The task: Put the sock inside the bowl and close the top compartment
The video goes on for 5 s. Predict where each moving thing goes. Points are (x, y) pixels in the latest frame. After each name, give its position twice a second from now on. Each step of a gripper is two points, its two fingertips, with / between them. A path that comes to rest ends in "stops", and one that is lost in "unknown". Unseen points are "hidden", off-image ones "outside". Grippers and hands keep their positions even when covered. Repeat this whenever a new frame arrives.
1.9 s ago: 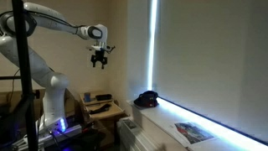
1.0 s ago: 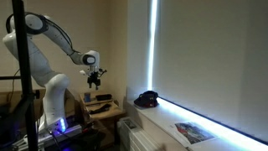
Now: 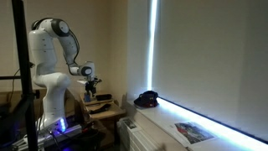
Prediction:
black sock: (101, 109) (101, 109) (101, 109) (101, 109) (101, 109) (101, 109) (102, 109) (104, 102) (103, 98) (105, 92) (106, 92)
gripper: (94, 96)/(89, 94) (92, 101)/(87, 99) (95, 103)/(91, 101) (98, 108)/(93, 106) (95, 110)/(92, 108) (96, 114)/(93, 111) (96, 113)/(95, 112) (99, 97)/(98, 96) (99, 98)/(99, 97) (104, 84)/(103, 84) (101, 82)/(101, 82)

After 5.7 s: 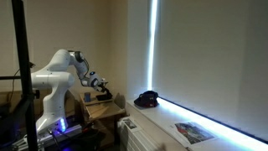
gripper: (105, 90)/(105, 90) (103, 91)/(102, 90) (105, 89)/(102, 87) (106, 83)/(102, 83) (109, 84)/(105, 85) (107, 95)/(106, 95) (107, 107)/(108, 107) (110, 115)/(111, 115) (110, 119)/(113, 116) (109, 119)/(112, 116) (103, 115)/(106, 113)

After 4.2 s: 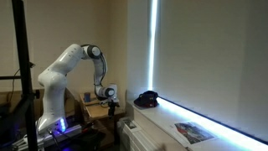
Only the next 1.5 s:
wooden sliding tray: (104, 111) (103, 108) (101, 105) (100, 104)
gripper: (111, 119)/(113, 116) (107, 117)/(109, 114) (102, 115)/(105, 112) (100, 112)/(103, 107)

